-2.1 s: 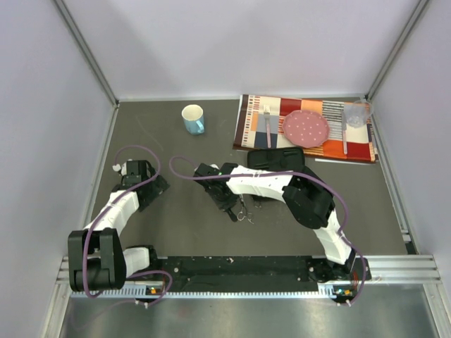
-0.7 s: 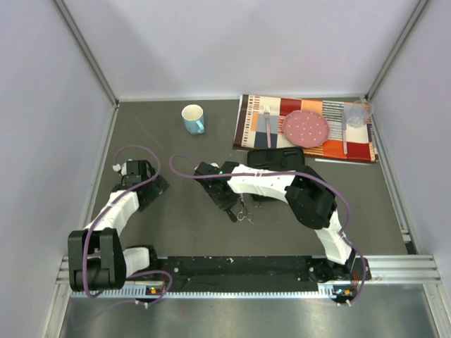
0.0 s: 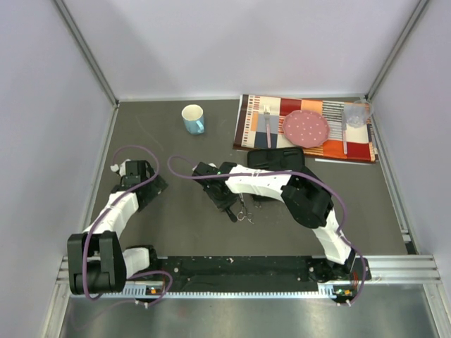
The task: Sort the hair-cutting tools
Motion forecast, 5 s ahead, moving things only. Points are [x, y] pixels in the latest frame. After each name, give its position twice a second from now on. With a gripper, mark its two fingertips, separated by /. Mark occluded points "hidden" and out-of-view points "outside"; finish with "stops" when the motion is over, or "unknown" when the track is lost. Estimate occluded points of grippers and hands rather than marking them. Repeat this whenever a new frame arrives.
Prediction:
robot's right gripper: [224, 209]/[228, 206] [226, 207]/[227, 206] [226, 207]/[227, 206] [227, 206]/[228, 205] [227, 206]/[229, 204] [217, 213]/[225, 208] [222, 213]/[223, 212] [223, 212]/[224, 212] [229, 215]/[230, 214] [231, 213]/[231, 213] [230, 219]/[234, 216]

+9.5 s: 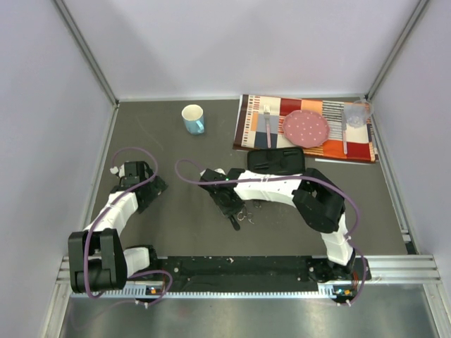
robot's left gripper: [148, 204]/[164, 188] [148, 204]/[164, 188] [148, 204]/[164, 188] [148, 204]/[164, 188] [152, 204]/[168, 188] [187, 208]/[202, 200] [213, 220]/[223, 216] [221, 223]/[226, 221] [197, 219]/[205, 216] [167, 210]/[177, 203] [156, 206]/[167, 196]
robot's right gripper: [230, 216]/[234, 213] [232, 216]/[233, 215] [233, 215]/[233, 215] [233, 215]/[233, 215] [229, 216]/[235, 212] [243, 213]/[254, 211] [235, 220]/[241, 219] [227, 224]/[230, 224] [220, 219]/[230, 217] [220, 213]/[225, 212] [220, 215]/[224, 213]

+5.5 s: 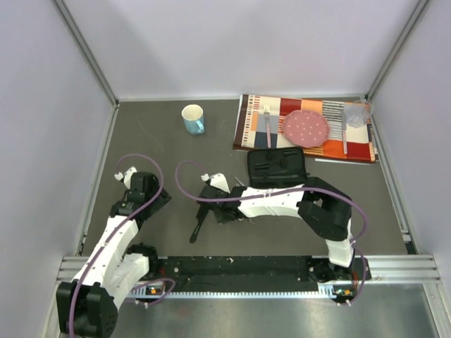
black comb: [202, 218] [202, 218] [202, 218] [223, 229] [234, 235] [236, 235] [237, 235] [235, 236] [233, 236] [233, 238] [235, 240]
robot's left gripper: [156, 206]/[167, 196] [150, 203]/[160, 193] [149, 203]/[159, 192] [149, 202]/[159, 191] [152, 201]/[162, 191] [154, 202]/[163, 191] stops
robot's right gripper: [225, 217]/[225, 217] [219, 231]/[224, 228] [193, 224]/[198, 220] [215, 227]/[219, 224] [237, 239]/[240, 236] [235, 236]/[245, 228] [247, 244]/[253, 238] [248, 244]/[250, 242] [245, 250]/[247, 249] [243, 252]/[247, 249] [246, 248]/[246, 248]

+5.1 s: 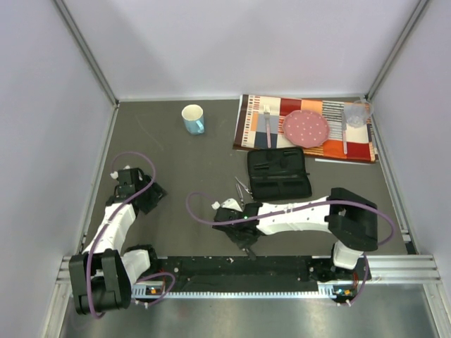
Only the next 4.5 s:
black comb: [236, 240] [237, 230] [238, 225] [239, 214] [239, 206] [238, 205] [239, 198] [238, 189] [238, 200] [239, 219]
robot's left gripper: [156, 204]/[166, 193] [162, 203]/[172, 192] [166, 202]/[176, 192] [167, 201]/[176, 191] [167, 202]/[176, 191] [167, 203]/[177, 192] [169, 202]/[178, 192] [198, 189]/[209, 186] [215, 176]/[222, 178] [219, 198]/[223, 199]
robot's right gripper: [245, 244]/[246, 244] [245, 235]/[245, 235] [245, 229]/[245, 229] [249, 213]/[249, 213] [246, 213]/[251, 210] [244, 209]/[245, 209] [245, 204]/[246, 204] [244, 194]/[244, 194] [247, 207]/[248, 206] [248, 223]/[249, 222]

